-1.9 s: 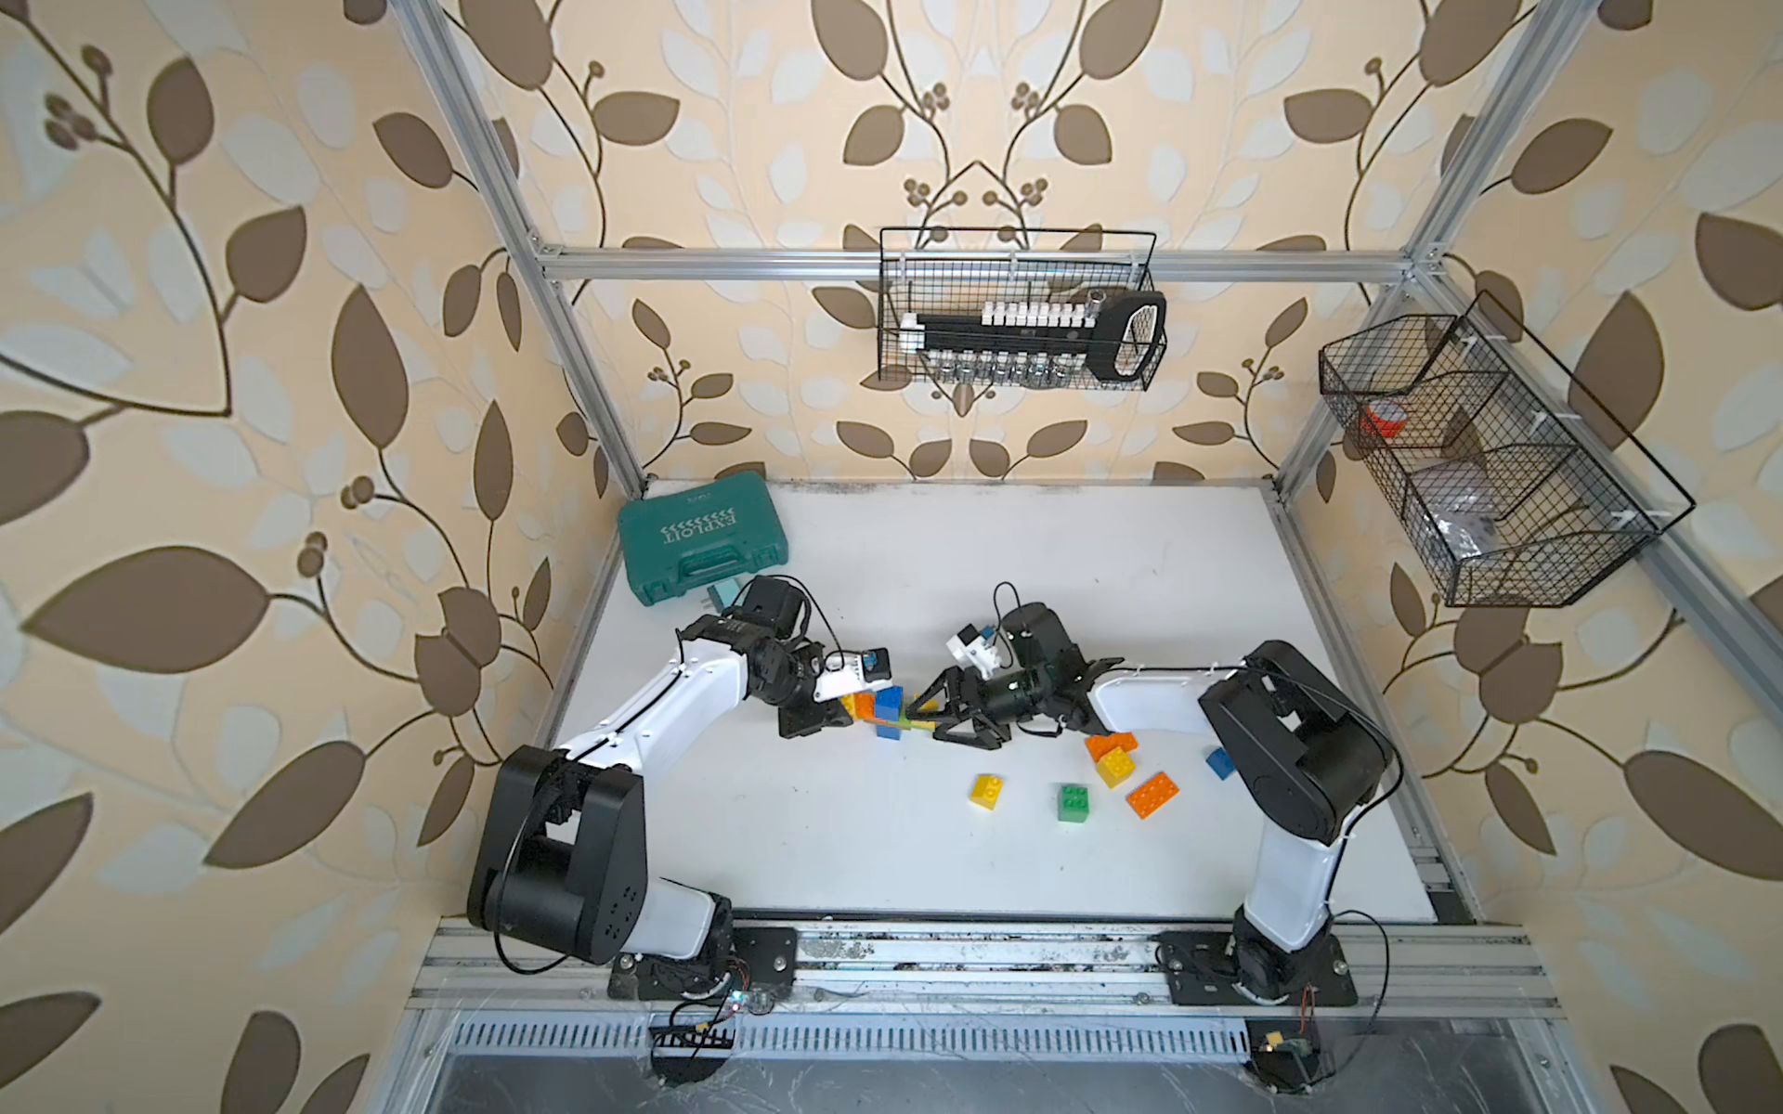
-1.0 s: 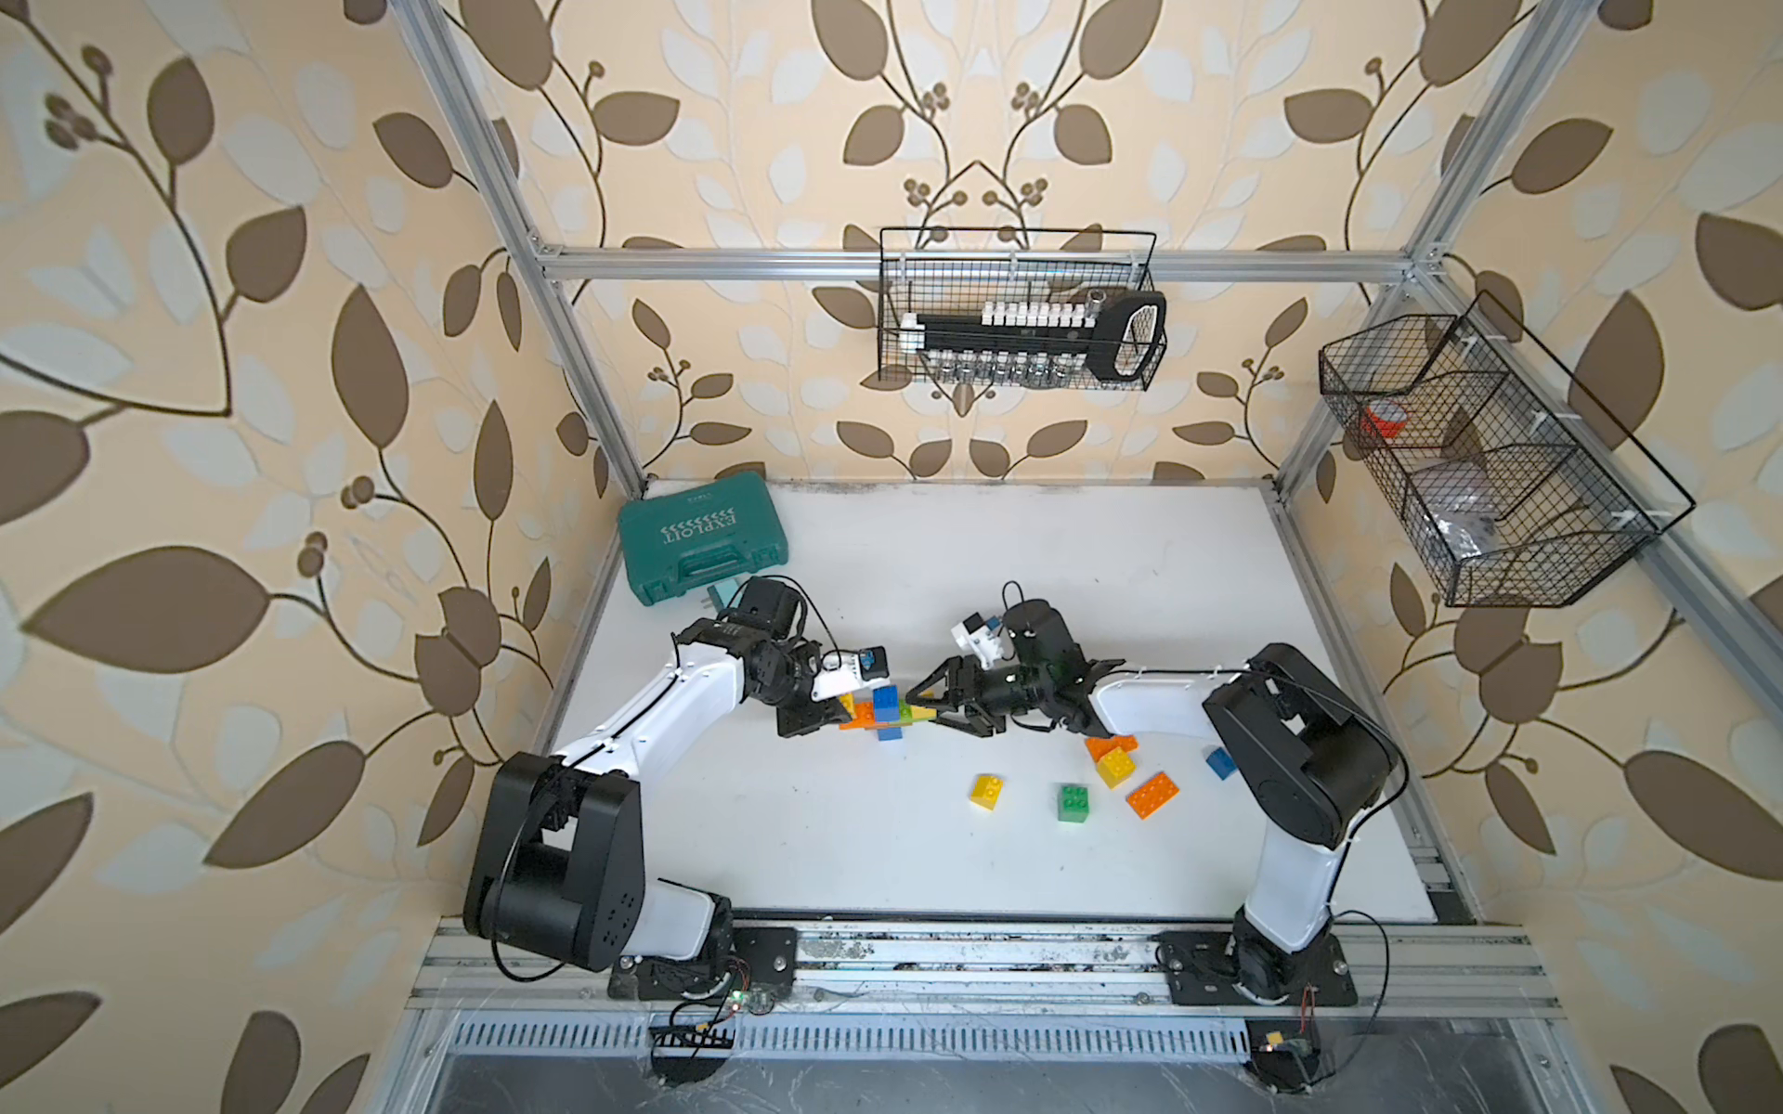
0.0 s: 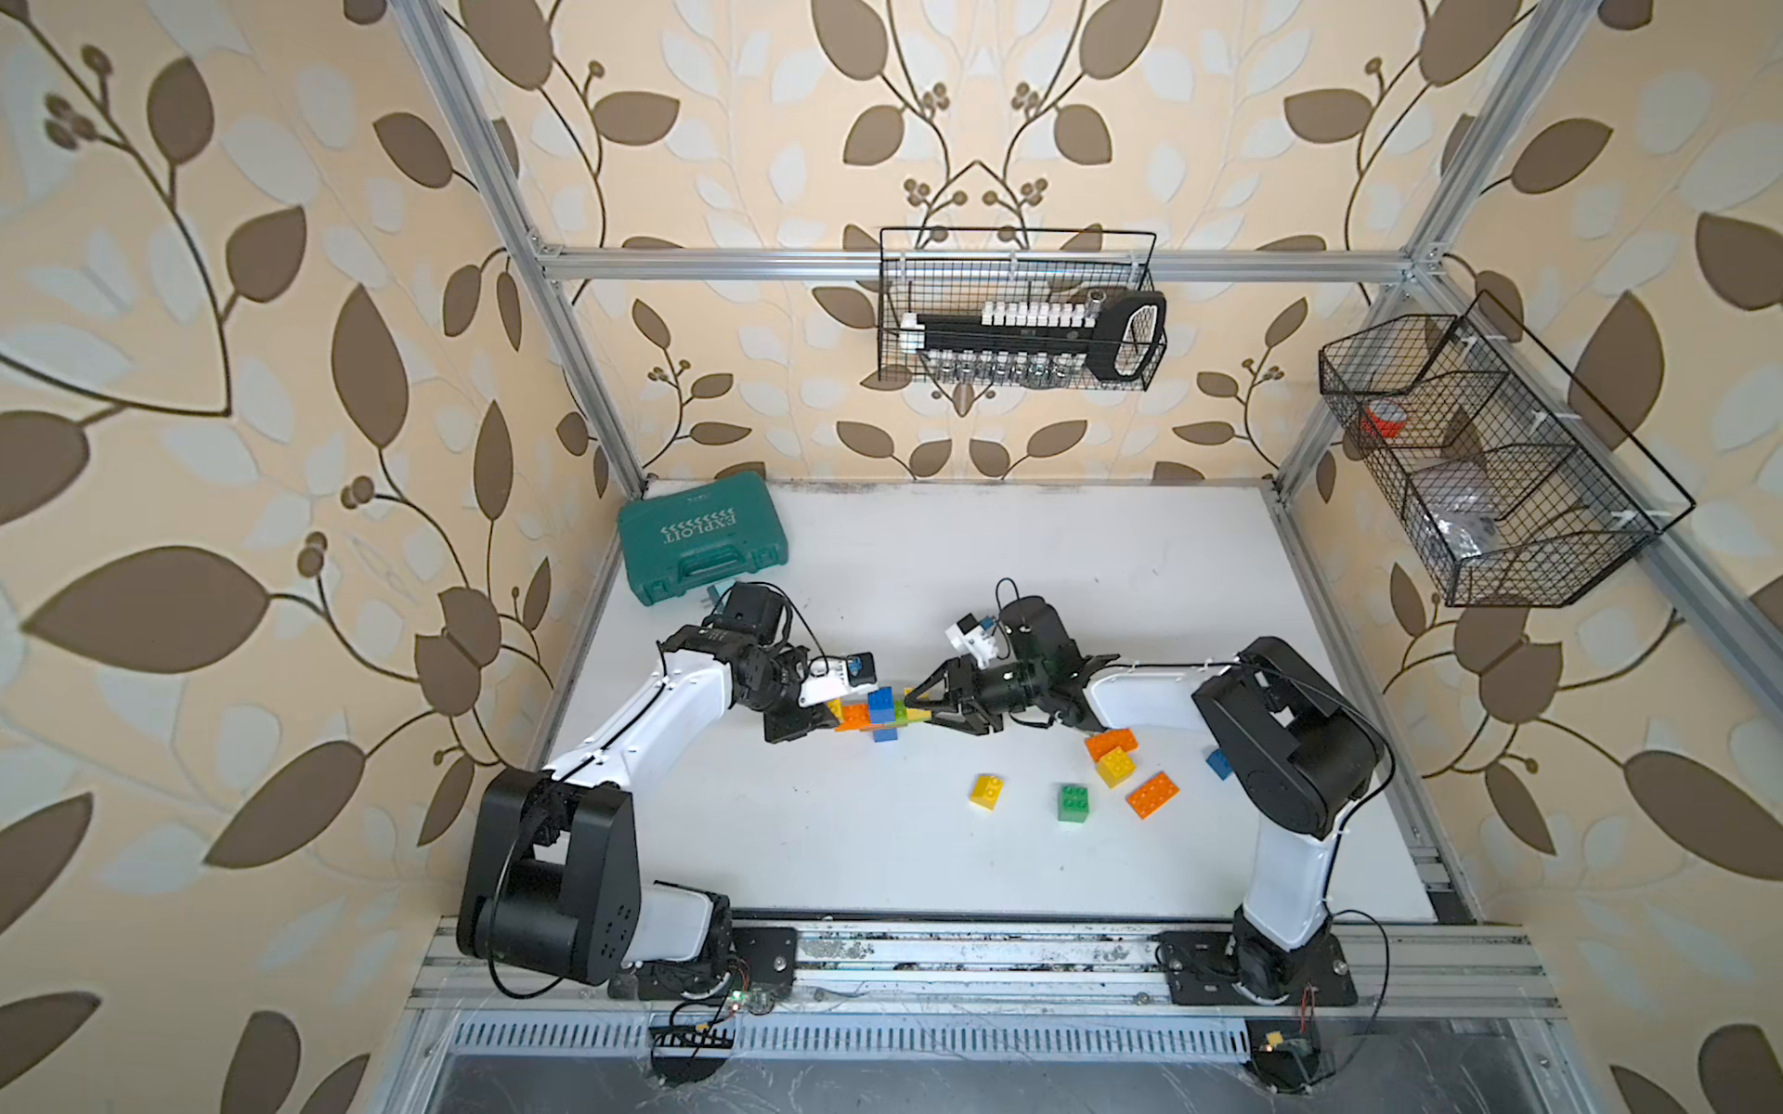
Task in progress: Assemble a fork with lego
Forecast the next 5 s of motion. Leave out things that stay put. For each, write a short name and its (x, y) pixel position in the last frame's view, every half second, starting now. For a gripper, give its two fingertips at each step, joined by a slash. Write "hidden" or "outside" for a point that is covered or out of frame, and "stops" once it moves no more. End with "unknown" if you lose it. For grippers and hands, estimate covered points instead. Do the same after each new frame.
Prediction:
robot's left gripper: (834, 702)/(836, 724) (842, 710)/(843, 732) (847, 701)/(848, 723) (846, 699)/(847, 720) (849, 696)/(850, 718) (850, 695)/(852, 716) (851, 694)/(853, 715) (851, 692)/(854, 713) (842, 684)/(847, 721) (807, 635)/(832, 684) (751, 609)/(806, 621)
robot's right gripper: (908, 702)/(924, 717) (908, 701)/(924, 715) (909, 698)/(924, 712) (909, 697)/(923, 711) (909, 694)/(924, 708) (911, 689)/(924, 704) (912, 688)/(925, 702) (912, 689)/(928, 705) (916, 686)/(936, 705) (938, 681)/(962, 680) (914, 701)/(921, 658)

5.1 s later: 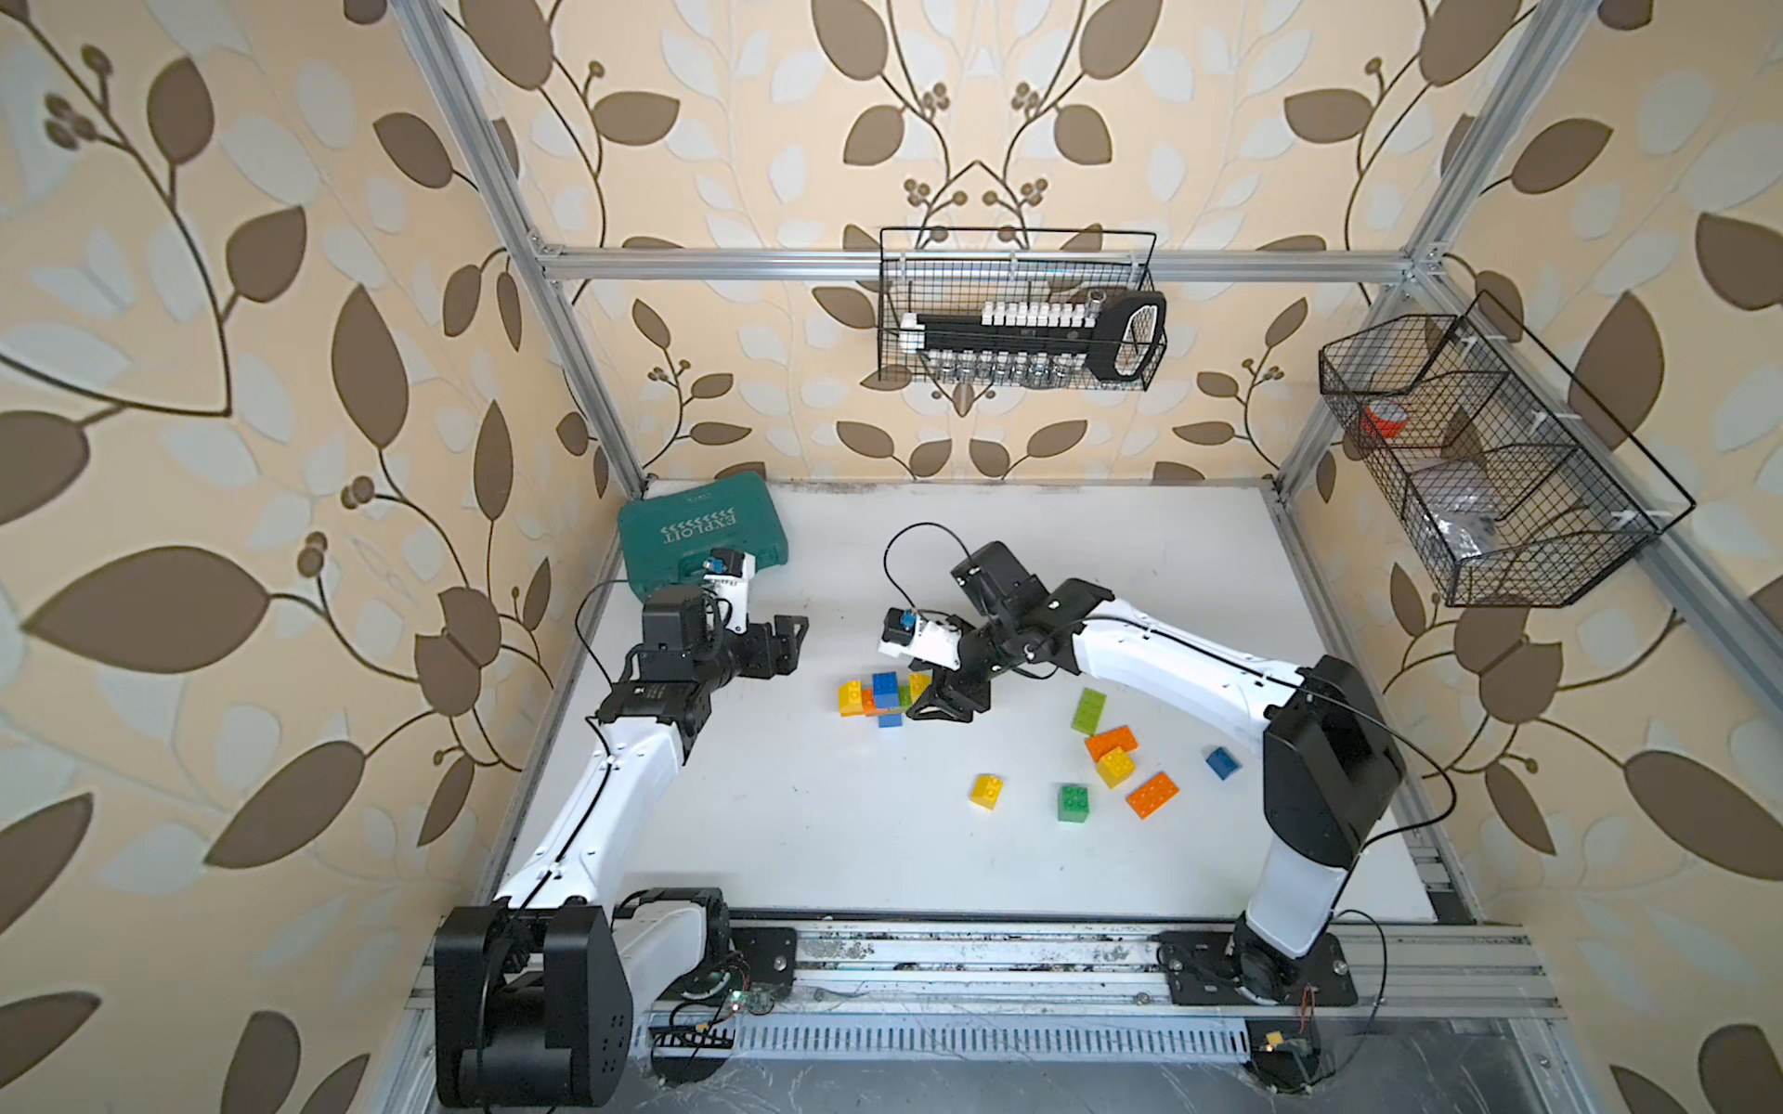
robot's left gripper: (749, 619)/(805, 623) (747, 631)/(801, 625) (749, 637)/(803, 630) (751, 638)/(804, 631) (749, 638)/(802, 631) (738, 636)/(791, 627) (740, 642)/(792, 631) (749, 646)/(800, 637) (765, 640)/(817, 635) (828, 617)/(875, 621) (910, 618)/(957, 626)
robot's right gripper: (911, 713)/(915, 668) (894, 710)/(895, 668) (885, 703)/(887, 672) (884, 700)/(886, 681) (885, 699)/(888, 680) (897, 676)/(901, 665) (896, 707)/(899, 702) (894, 708)/(899, 705) (919, 679)/(931, 676) (982, 656)/(1009, 643) (1078, 712)/(1121, 703)

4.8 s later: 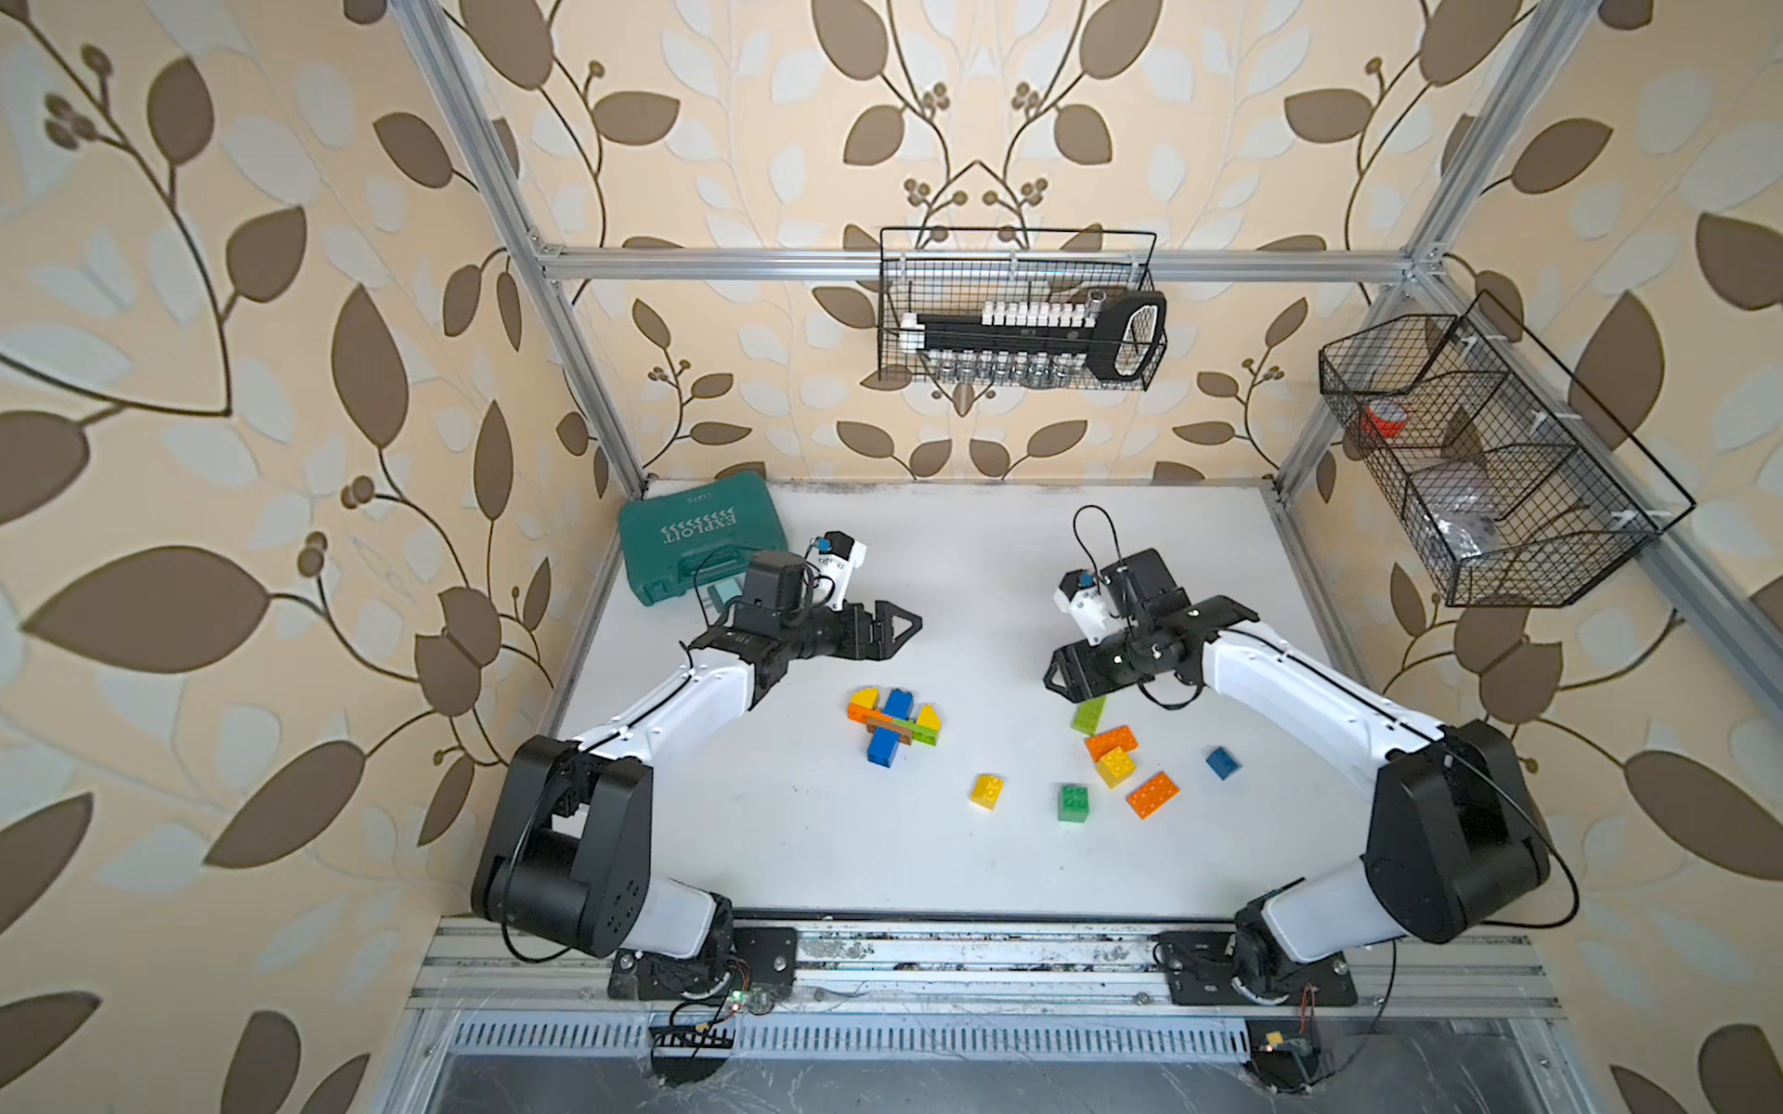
yellow square lego brick: (1114, 766) (1114, 766) (1114, 766) (1097, 748) (1069, 718) (1053, 703) stops
robot's left gripper: (875, 620)/(921, 624) (924, 613)/(968, 619) (940, 608)/(980, 613) (940, 611)/(979, 616) (926, 605)/(967, 608) (908, 619)/(953, 619) (895, 622)/(942, 615) (900, 636)/(947, 628) stops
robot's right gripper: (1046, 682)/(1083, 670) (1092, 740)/(1137, 736) (1100, 766)/(1129, 762) (1098, 756)/(1120, 754) (1053, 701)/(1076, 698) (1034, 698)/(1070, 694) (1075, 680)/(1121, 681) (1071, 706)/(1115, 711) (1075, 716)/(1101, 715) (1078, 713)/(1096, 711) (1076, 678)/(1095, 674)

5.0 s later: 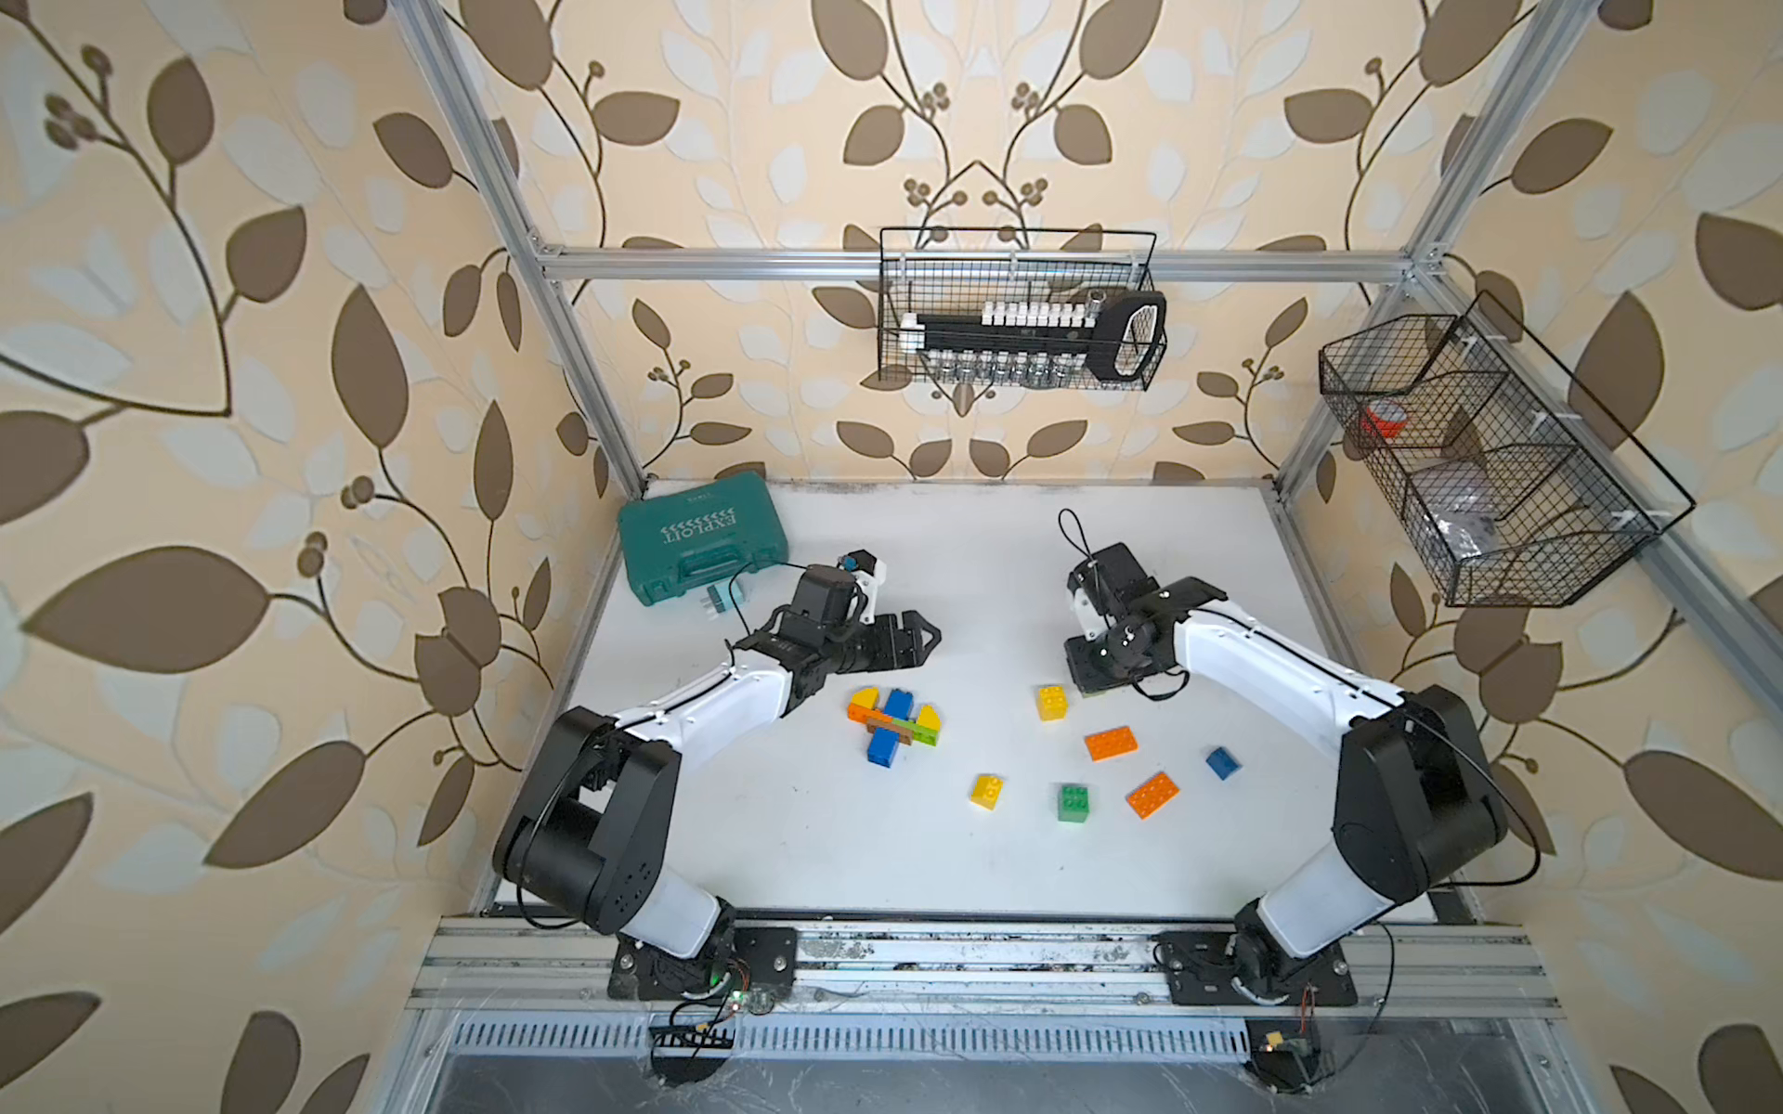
yellow square lego brick: (1050, 702) (1050, 702) (1050, 702) (1050, 702) (1048, 702) (1041, 702) (1026, 705) (1009, 709) (999, 712) stops
lime green long lego brick: hidden hidden (1061, 696) (1057, 699) (1054, 699) (1046, 697) (1035, 698) (1022, 701) (1013, 704) stops
robot's right gripper: (1076, 678)/(1095, 674) (1047, 695)/(1065, 690) (1048, 699)/(1066, 694) (1045, 701)/(1063, 697) (1042, 703)/(1060, 697) (1037, 700)/(1055, 694) (1020, 700)/(1034, 689) (1014, 711)/(1022, 694) (1005, 718)/(1013, 700) stops

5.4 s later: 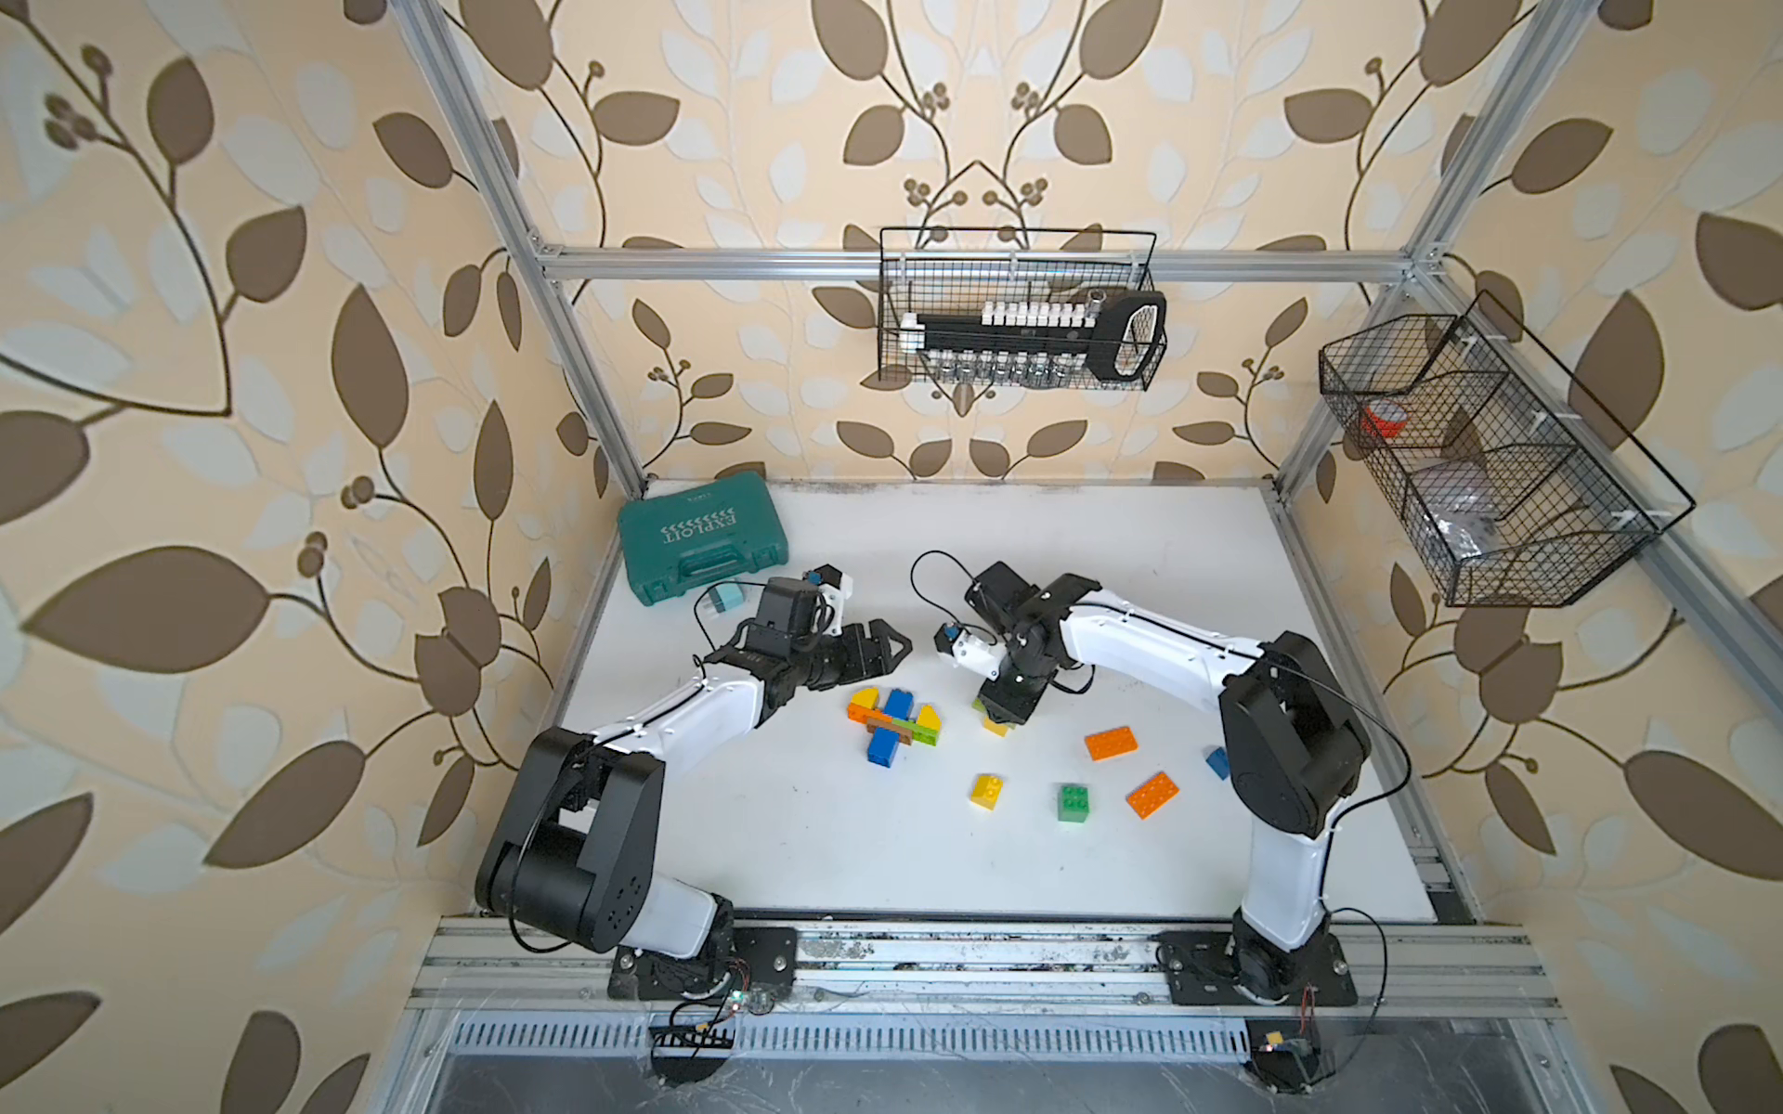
robot's left gripper: (864, 658)/(908, 646) (865, 658)/(908, 646) (865, 659)/(908, 646) (880, 669)/(914, 657) (922, 709)/(939, 694) (971, 736)/(985, 723) (992, 718)/(1004, 707) (997, 725)/(1010, 713) (1002, 734)/(1016, 722) stops
robot's right gripper: (994, 719)/(1004, 701) (997, 720)/(1007, 702) (1002, 727)/(1012, 710) (1004, 737)/(1012, 718) (1004, 736)/(1013, 717) (1007, 736)/(1016, 717) (1011, 742)/(1021, 722) (1013, 743)/(1025, 720) (1012, 748)/(1028, 719) (1026, 722)/(1044, 699) (1025, 726)/(1041, 705)

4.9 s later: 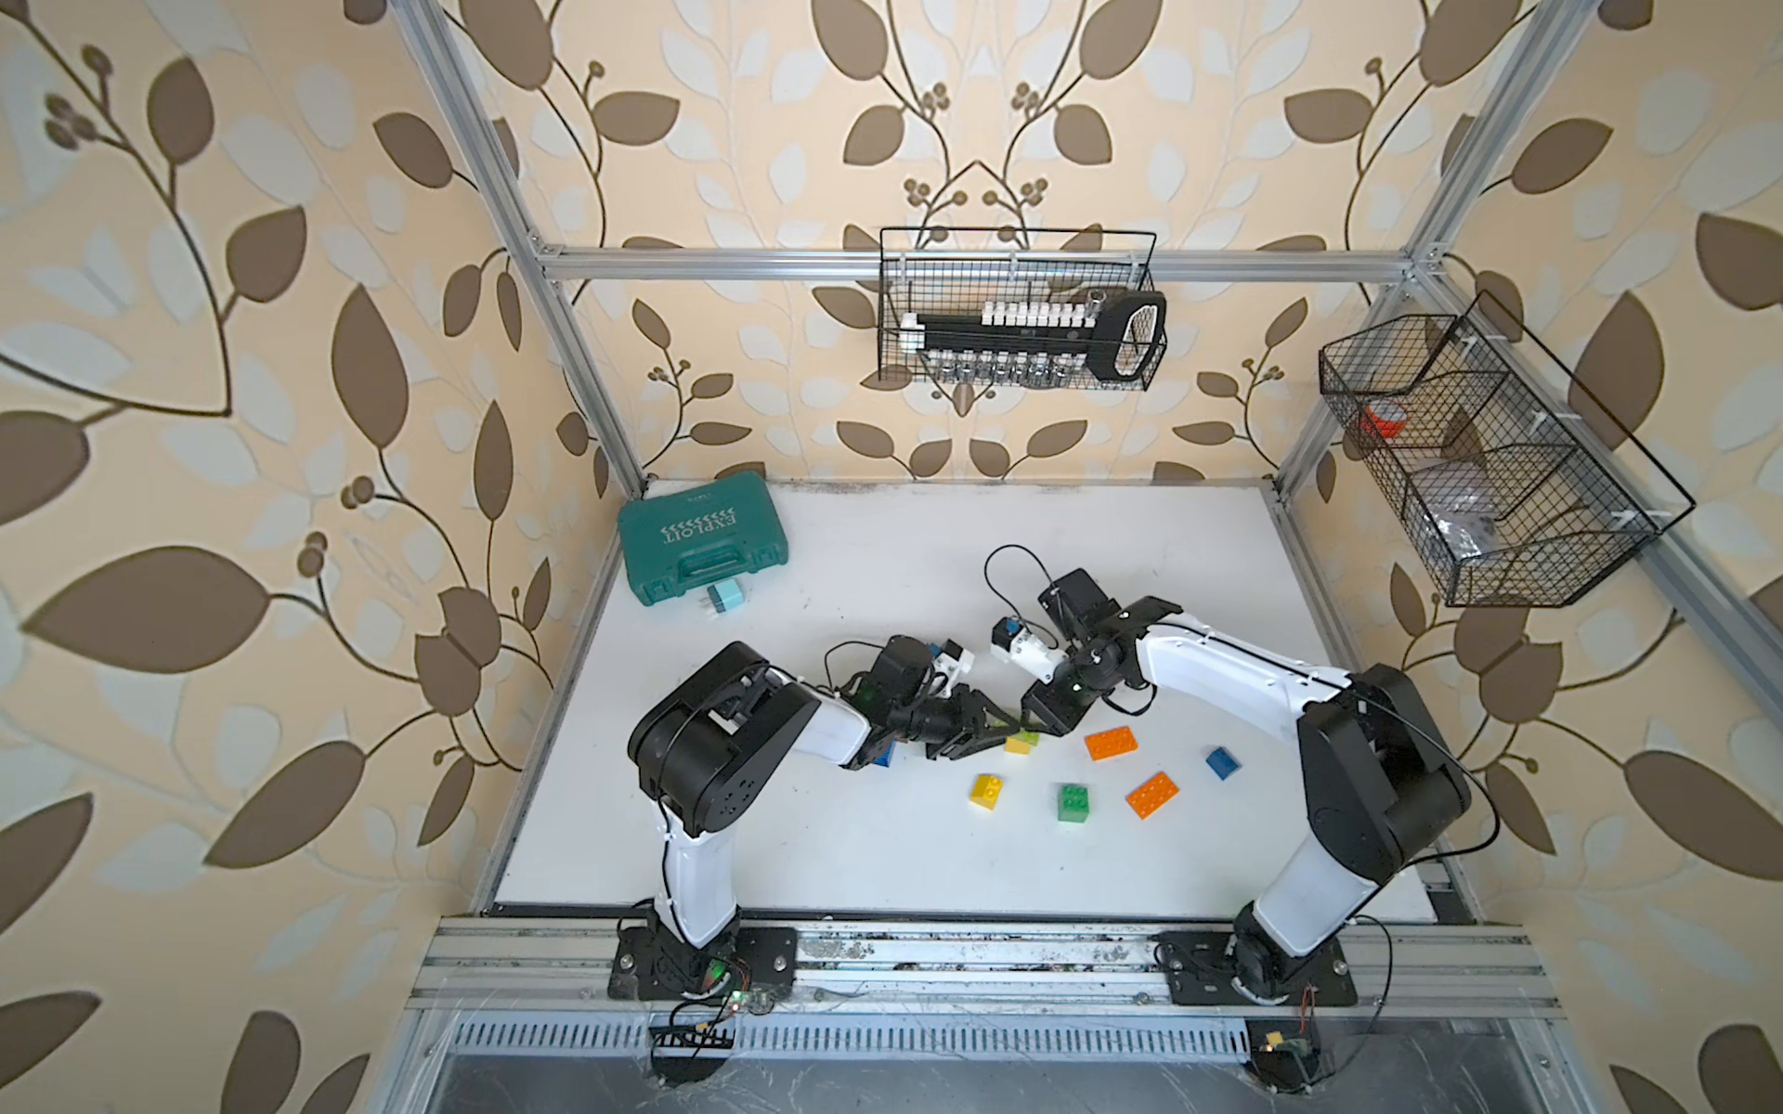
robot's left gripper: (1004, 739)/(1018, 729) (1004, 740)/(1021, 728) (1006, 739)/(1022, 729) (1009, 739)/(1022, 730) (1010, 741)/(1023, 733) (1010, 742)/(1022, 734) (1008, 743)/(1022, 734) (1006, 743)/(1025, 731) (991, 733)/(1031, 711) (974, 698)/(1021, 680) (956, 704)/(998, 683)
robot's right gripper: (1025, 726)/(1042, 705) (1028, 725)/(1041, 705) (1032, 726)/(1042, 707) (1029, 726)/(1039, 707) (1030, 726)/(1039, 707) (1029, 726)/(1039, 707) (1028, 725)/(1038, 709) (1026, 707)/(1042, 683) (1038, 702)/(1073, 669) (1066, 679)/(1128, 661) (1083, 696)/(1137, 702)

